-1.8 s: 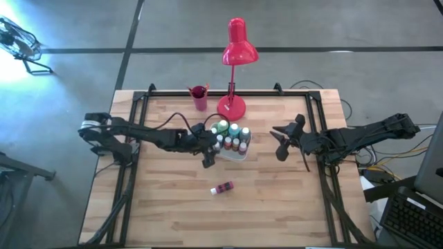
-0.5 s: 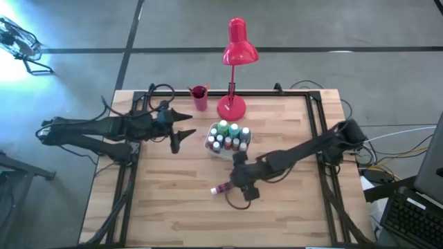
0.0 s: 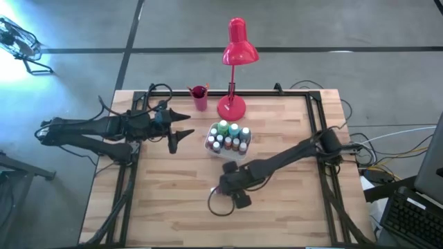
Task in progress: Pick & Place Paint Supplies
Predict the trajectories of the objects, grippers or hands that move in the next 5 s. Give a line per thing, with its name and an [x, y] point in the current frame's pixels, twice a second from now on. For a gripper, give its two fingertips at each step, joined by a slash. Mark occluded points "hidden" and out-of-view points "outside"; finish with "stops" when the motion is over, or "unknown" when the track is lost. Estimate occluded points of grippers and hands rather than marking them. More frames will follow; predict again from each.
magenta paint bottle: [222, 188] [221, 190] [227, 170] [239, 155] [242, 154] [241, 154] [237, 149] [232, 143] [229, 143] [227, 146] [227, 148]
robot's left gripper: [190, 116]/[194, 129] [189, 119]/[193, 131] [195, 122]/[198, 135] [210, 137]/[208, 151] [236, 142]/[234, 158] [243, 144]/[240, 159] [242, 150]/[241, 157] [242, 144]/[241, 151] [235, 136]/[236, 142] [231, 139]/[233, 144] [232, 143]/[234, 149]
robot's right gripper: [230, 194]/[227, 184] [228, 193]/[227, 187] [232, 176]/[232, 171] [240, 157]/[241, 152] [241, 158]/[241, 153] [240, 159]/[241, 153] [240, 159]/[241, 153] [243, 163]/[244, 151] [255, 156]/[258, 145] [256, 152]/[260, 143] [256, 152]/[260, 143]

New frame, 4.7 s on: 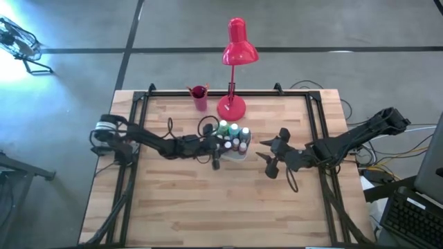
robot's left gripper: [231, 140]/[232, 146] [233, 144]/[234, 149] [230, 140]/[233, 152] [210, 133]/[212, 146] [188, 135]/[189, 143] [182, 143]/[182, 143] [180, 147]/[180, 147] [180, 146]/[180, 146] [180, 146]/[180, 146] [180, 147]/[180, 148] [177, 143]/[177, 144]
robot's right gripper: [256, 152]/[260, 143] [256, 152]/[260, 144] [257, 151]/[260, 144] [257, 150]/[259, 145] [266, 146]/[266, 146] [275, 146]/[275, 146] [278, 149]/[278, 149] [276, 152]/[276, 152] stops

